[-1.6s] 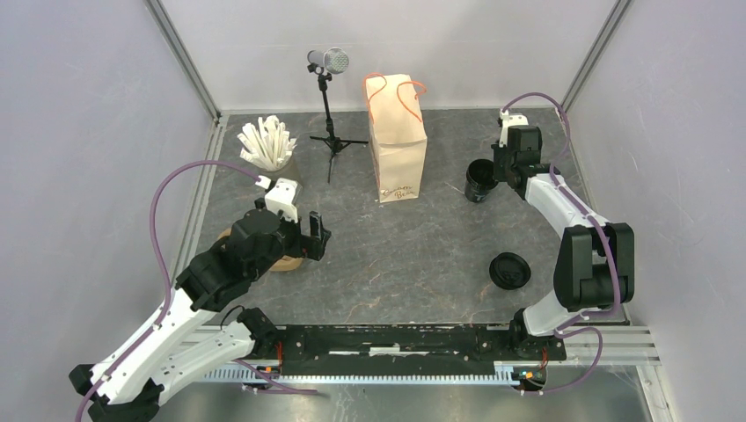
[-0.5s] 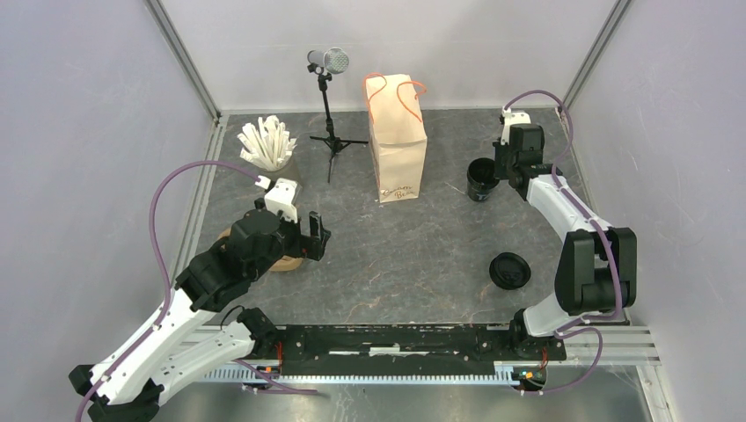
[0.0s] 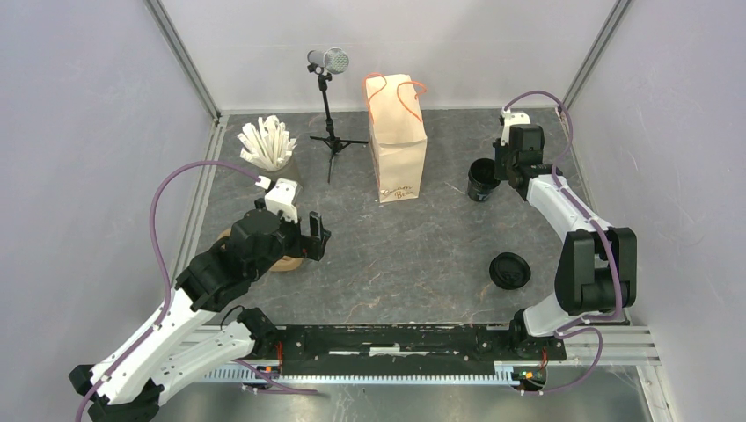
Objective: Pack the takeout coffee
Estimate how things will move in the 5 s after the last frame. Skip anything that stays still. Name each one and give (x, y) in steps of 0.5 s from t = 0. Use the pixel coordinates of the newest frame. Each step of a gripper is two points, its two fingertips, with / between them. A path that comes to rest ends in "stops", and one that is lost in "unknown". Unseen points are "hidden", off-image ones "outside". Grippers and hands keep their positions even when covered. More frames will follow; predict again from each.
black coffee cup: (484, 178) (484, 178) (484, 178) (484, 178) (485, 178) (486, 177) (490, 175) (489, 168) (483, 158) (454, 187) (415, 244)
robot's right gripper: (501, 167)/(505, 167) (501, 168)/(506, 167) (502, 168)/(505, 168) (504, 168)/(506, 168) (505, 170)/(505, 170) (506, 168)/(506, 168) (515, 166)/(515, 166) (512, 154)/(512, 154) (515, 145)/(515, 145) (472, 175)/(472, 175) (423, 234)/(423, 234)

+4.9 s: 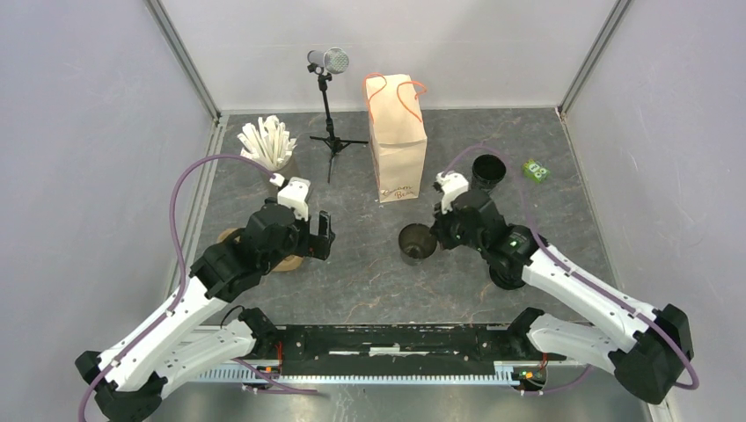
black coffee cup: (417, 242) (405, 254) (396, 261) stops
robot's left gripper: (299, 225)/(332, 233) (292, 228)/(327, 231) (263, 236)/(290, 219) (243, 252)/(259, 224) (243, 253)/(250, 231) (260, 236)/(278, 207) (298, 219)/(321, 211) (313, 230)/(336, 230) (308, 229)/(333, 230) stops
robot's right gripper: (432, 229)/(432, 229) (411, 245)/(413, 244) (405, 244)/(422, 232) (407, 244)/(434, 223) (409, 245)/(436, 224) (442, 238)/(477, 238) (492, 247)/(509, 252) (497, 255)/(510, 258) (493, 255)/(502, 258) stops

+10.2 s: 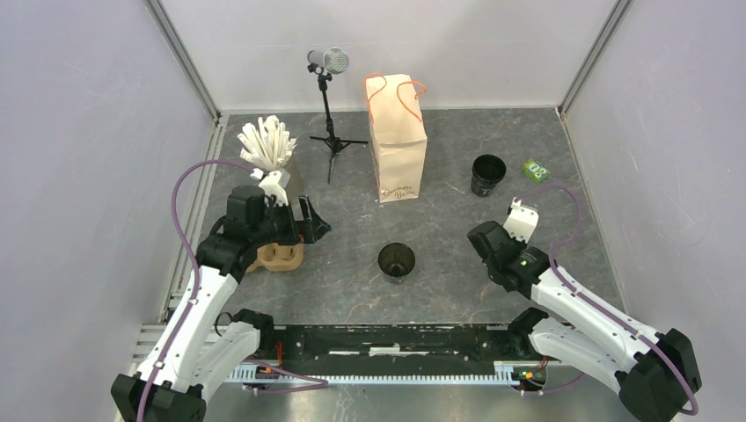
robot's right gripper: (500, 252)/(500, 252) (498, 251)/(498, 251) (499, 249)/(499, 249) (498, 244)/(509, 248) (502, 228)/(517, 239) (504, 239)/(514, 250) (502, 246)/(506, 250) (507, 246)/(507, 246) (507, 238)/(507, 238) (502, 246)/(506, 248) (501, 244)/(501, 244)

